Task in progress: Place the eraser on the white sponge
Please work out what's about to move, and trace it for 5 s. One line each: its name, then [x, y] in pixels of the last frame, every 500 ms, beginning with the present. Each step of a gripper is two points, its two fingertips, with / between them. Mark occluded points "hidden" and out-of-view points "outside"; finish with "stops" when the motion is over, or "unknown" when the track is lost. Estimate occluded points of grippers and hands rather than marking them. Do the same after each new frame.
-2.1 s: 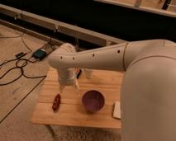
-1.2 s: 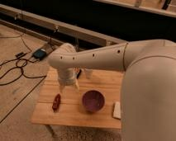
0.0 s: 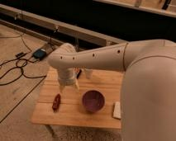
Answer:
robot's right gripper: [61, 93]/[78, 91] [61, 93]/[78, 91] [62, 94]/[79, 90] [62, 96]/[77, 88] [63, 99]/[76, 87] [63, 99]/[76, 87] [63, 99]/[76, 87] [63, 98]/[76, 87] [64, 90]/[77, 82] [63, 84]/[76, 77] [64, 79]/[77, 75]

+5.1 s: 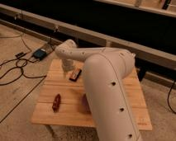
black eraser with orange label: [75, 75] [75, 75] [75, 75] [75, 75] hidden hidden [73, 76] [80, 84] [92, 89] [99, 91] [105, 93]
robot's right gripper: [64, 79]/[77, 75] [66, 77]/[79, 75] [67, 77]/[80, 76] [68, 77]/[80, 78] [72, 78]/[76, 77] [73, 75]/[74, 75] [70, 77]/[71, 76] [81, 86]/[82, 85] [92, 90]/[94, 90] [98, 92]/[100, 92] [105, 94]/[107, 93]

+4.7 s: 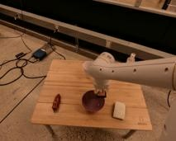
black eraser with orange label: [101, 92] [108, 94] [112, 96] [116, 98] [119, 101] [119, 104] [117, 106] [118, 108] [120, 112] stops
robot's right gripper: [102, 92]/[103, 92] [107, 94]/[109, 94] [111, 96]/[113, 96] [116, 97]/[117, 96] [119, 101]/[120, 101] [118, 104]/[119, 104] [116, 106]/[117, 106] [118, 108]/[119, 108] [119, 113]/[122, 112] [112, 114]/[127, 113] [109, 114]/[129, 112]

